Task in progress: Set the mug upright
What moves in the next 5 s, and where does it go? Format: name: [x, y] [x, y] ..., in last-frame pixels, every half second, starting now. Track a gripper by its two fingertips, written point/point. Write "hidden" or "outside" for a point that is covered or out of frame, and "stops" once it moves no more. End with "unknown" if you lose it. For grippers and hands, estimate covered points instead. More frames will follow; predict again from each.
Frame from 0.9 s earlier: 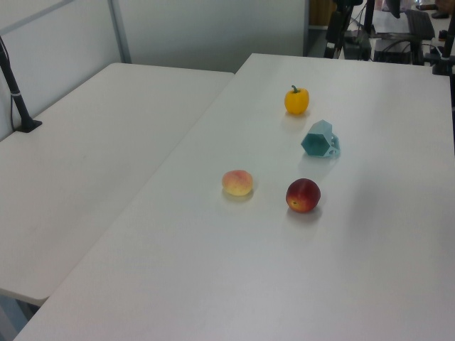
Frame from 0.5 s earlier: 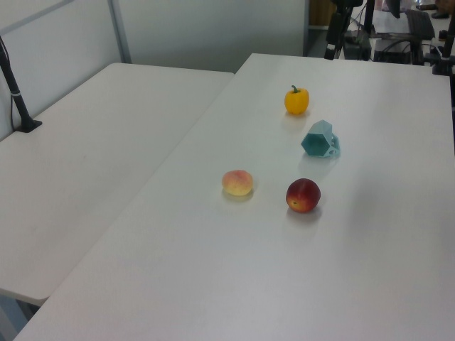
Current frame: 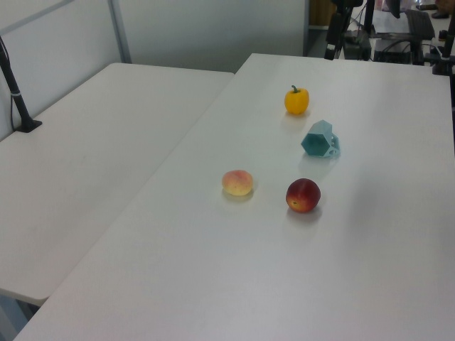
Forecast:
gripper: [335, 49]/[328, 59] [335, 49]/[328, 59] [335, 49]/[328, 59] [340, 45]/[333, 55] [348, 34]/[340, 43] [332, 60]/[321, 77] [320, 98]/[307, 120] [322, 120]/[311, 145] [328, 120]/[319, 146] [329, 117]/[322, 142] [327, 119]/[323, 130]

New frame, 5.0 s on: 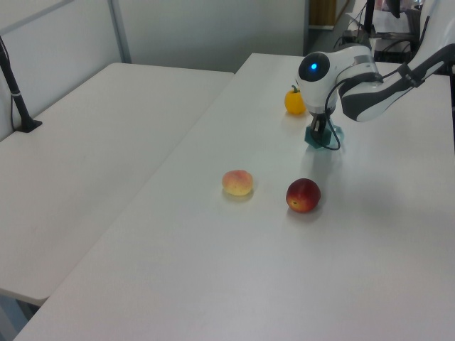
teal hexagonal mug: [322, 134] [323, 131] [322, 120] [327, 111] [328, 115] [329, 120] [325, 124] stops
gripper: [326, 119]/[323, 128] [326, 124]/[325, 127] [323, 118]/[322, 120] [323, 112]/[323, 113] [325, 118]/[325, 119] [326, 122]/[326, 123] [325, 124]/[325, 125] [322, 110]/[319, 119] [316, 77]/[308, 85] [338, 46]/[327, 53] [343, 48]/[337, 58]

